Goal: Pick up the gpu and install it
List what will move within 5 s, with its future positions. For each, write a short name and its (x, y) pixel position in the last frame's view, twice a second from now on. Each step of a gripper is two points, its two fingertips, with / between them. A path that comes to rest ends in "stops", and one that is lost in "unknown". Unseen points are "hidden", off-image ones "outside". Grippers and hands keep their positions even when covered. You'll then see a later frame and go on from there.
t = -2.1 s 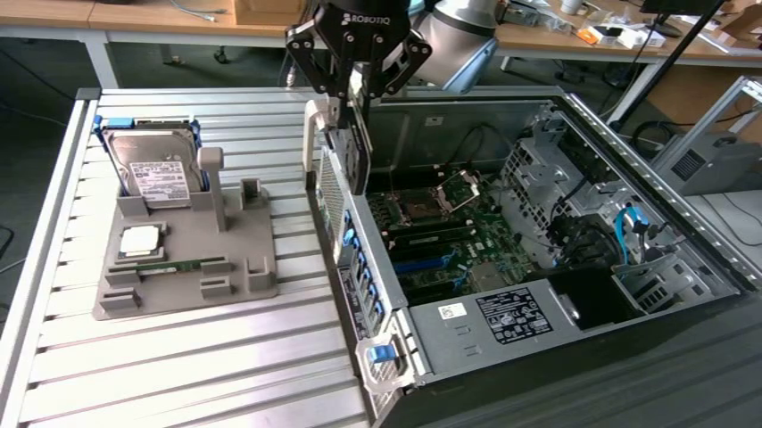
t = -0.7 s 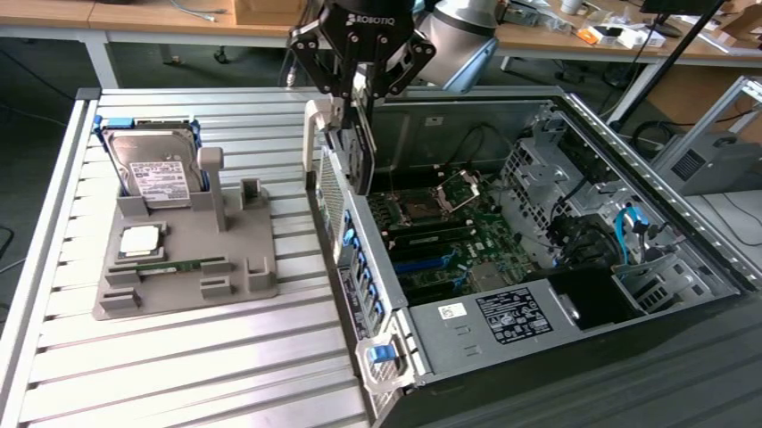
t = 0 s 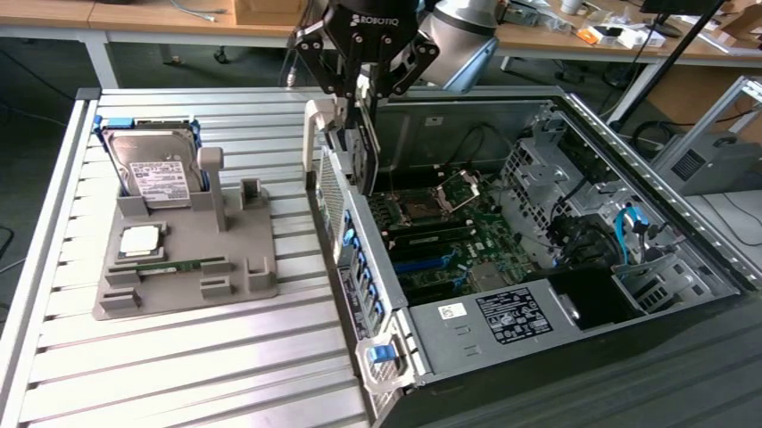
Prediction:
graphics card: (362, 140) (366, 140) (369, 140) (371, 140) (374, 140) (379, 140) (385, 140) (389, 140) (392, 140) stops
gripper: (364, 123)/(349, 123) (368, 123)/(353, 123) (370, 123)/(355, 123) (372, 123)/(357, 123) (375, 123)/(360, 123) (379, 123)/(364, 123) (386, 123)/(371, 123) (390, 123)/(375, 123) (393, 124)/(378, 124) stops

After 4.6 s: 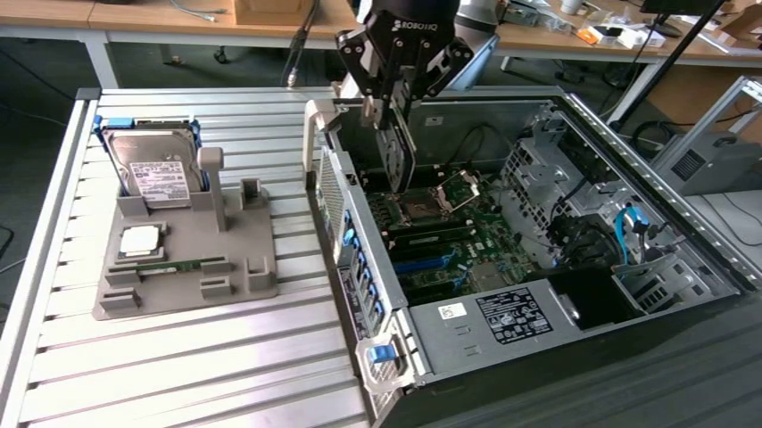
graphics card: (395, 140) (398, 140) (401, 140) (404, 140) (406, 140) (408, 140) (409, 141) (411, 141) stops
gripper: (396, 124)/(381, 124) (398, 124)/(384, 124) (401, 124)/(386, 124) (403, 124)/(389, 124) (405, 124)/(390, 124) (406, 124)/(392, 124) (407, 124)/(393, 124) (409, 124)/(395, 124) (410, 124)/(396, 124) stops

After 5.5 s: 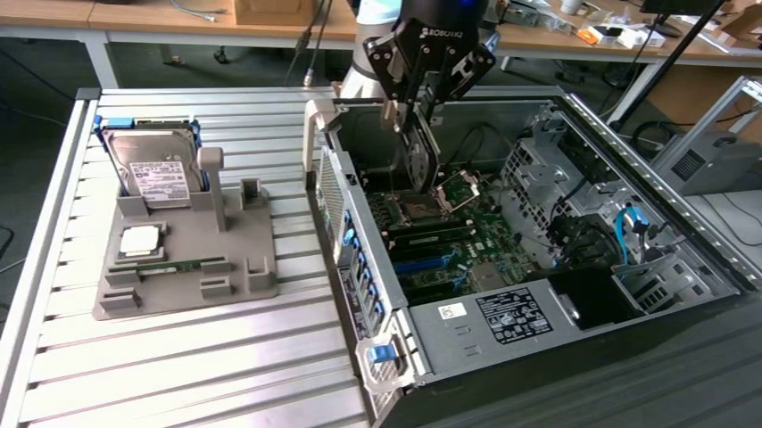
graphics card: (418, 143) (420, 143) (424, 144) (429, 145) (432, 146) (435, 146) (439, 146) (441, 147) (444, 147) stops
gripper: (417, 127)/(403, 127) (420, 127)/(406, 128) (423, 128)/(409, 128) (427, 129)/(413, 129) (430, 129)/(417, 129) (433, 129)/(419, 129) (436, 129)/(422, 129) (438, 130)/(425, 130) (441, 130)/(427, 130) stops

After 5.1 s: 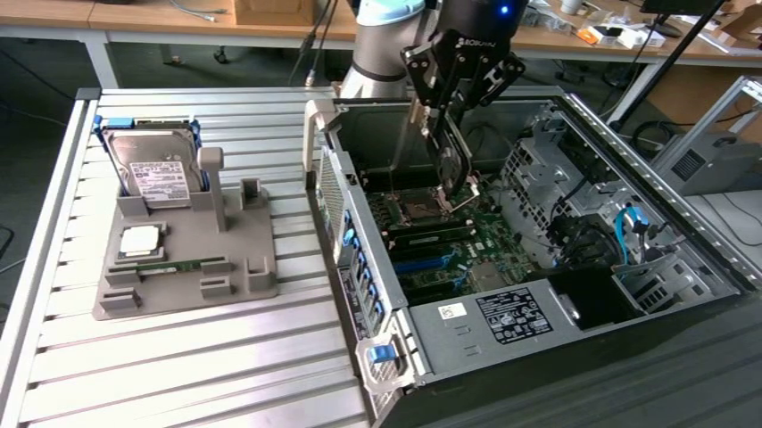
graphics card: (449, 147) (451, 148) (454, 149) (457, 149) (459, 150) (462, 150) (465, 151) (467, 151) (471, 152) (475, 153) (479, 153)
gripper: (447, 131)/(433, 131) (449, 131)/(436, 131) (452, 132)/(439, 132) (454, 132)/(441, 132) (456, 132)/(443, 132) (460, 132)/(447, 132) (462, 133)/(450, 133) (466, 133)/(453, 133) (469, 133)/(456, 133) (473, 133)/(461, 134) (477, 134)/(464, 134)

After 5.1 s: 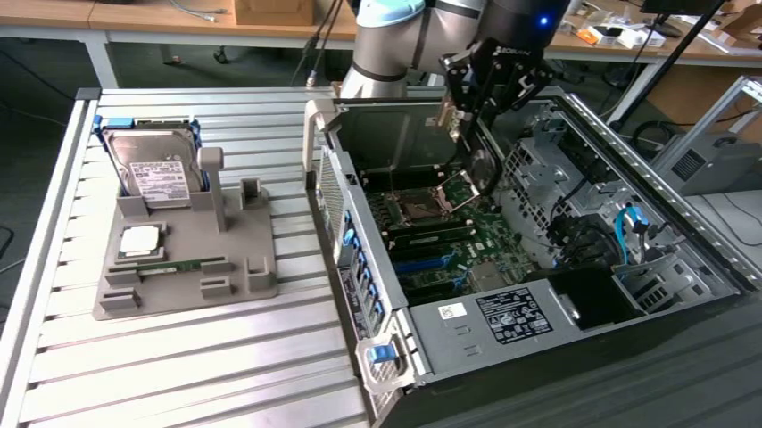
graphics card: (480, 153) (483, 154) (486, 155) (489, 156) (492, 156) (494, 157) (496, 158) (498, 158) (501, 159) stops
gripper: (477, 134)/(465, 134) (482, 135)/(469, 135) (485, 137)/(473, 137) (488, 138)/(476, 139) (490, 139)/(478, 140) (492, 140)/(480, 140) (495, 141)/(483, 141) (497, 142)/(485, 142) (499, 142)/(488, 142) stops

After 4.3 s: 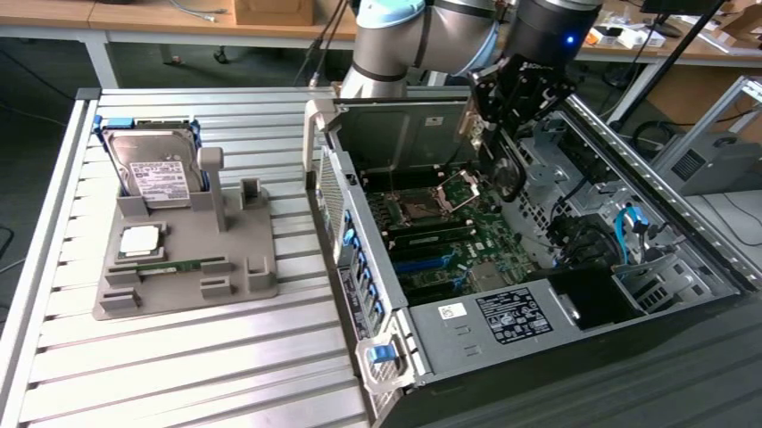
graphics card: (502, 159) (505, 160) (507, 160) (510, 161) (512, 163) stops
gripper: (500, 143)/(489, 143) (503, 144)/(491, 144) (505, 144)/(493, 145) (508, 145)/(497, 145) (510, 146)/(499, 146) (512, 146)/(501, 147) stops

